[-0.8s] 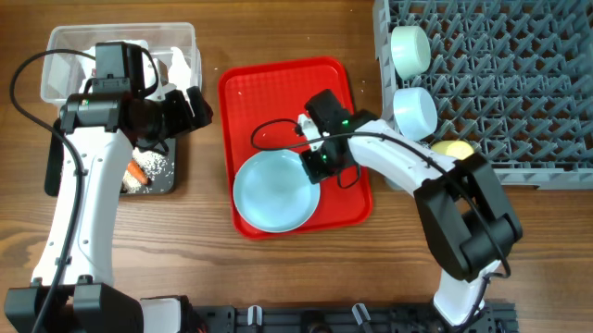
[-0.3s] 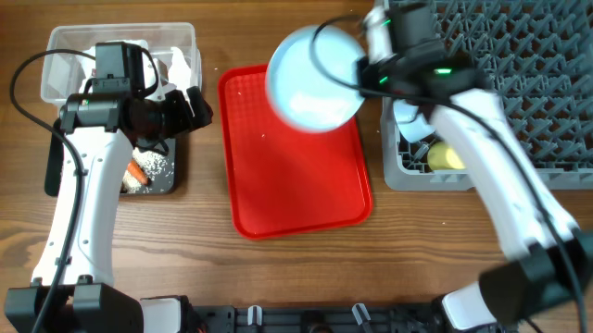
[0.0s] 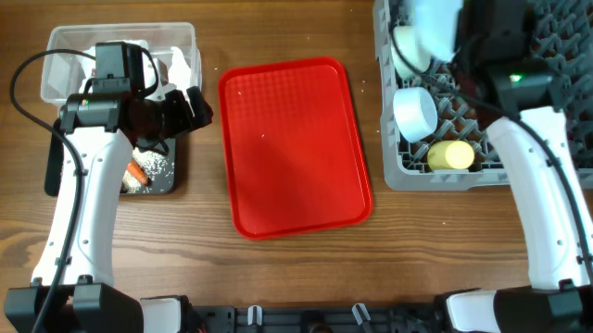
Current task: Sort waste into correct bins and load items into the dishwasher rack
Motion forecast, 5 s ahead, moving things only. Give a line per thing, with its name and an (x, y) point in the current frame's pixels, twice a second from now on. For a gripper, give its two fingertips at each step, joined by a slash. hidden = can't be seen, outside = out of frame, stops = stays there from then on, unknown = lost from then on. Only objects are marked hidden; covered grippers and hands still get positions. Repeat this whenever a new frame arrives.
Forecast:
light blue plate: (439, 17) (478, 48) (473, 78) stops
robot's right gripper: (506, 12)/(507, 12) (526, 29)/(526, 29) (485, 57)/(530, 32) (497, 25)/(561, 9) (360, 72)/(399, 29) (351, 93)/(375, 51) (393, 129)/(448, 89) (385, 185)/(435, 151) (381, 192)/(428, 164) (387, 186)/(434, 166) (387, 186)/(434, 166)

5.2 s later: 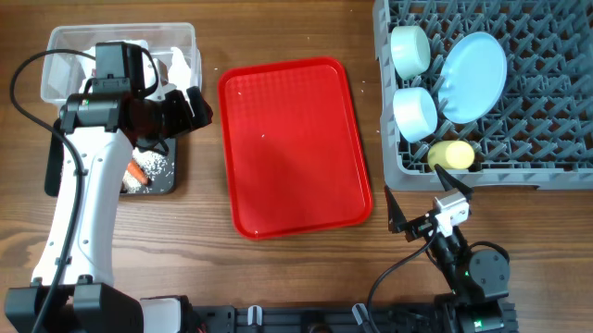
robot's left gripper: (169, 130)/(211, 112) (201, 81)/(248, 90) (172, 149)/(220, 159) (169, 169)/(217, 177) (166, 173)/(215, 181) stops

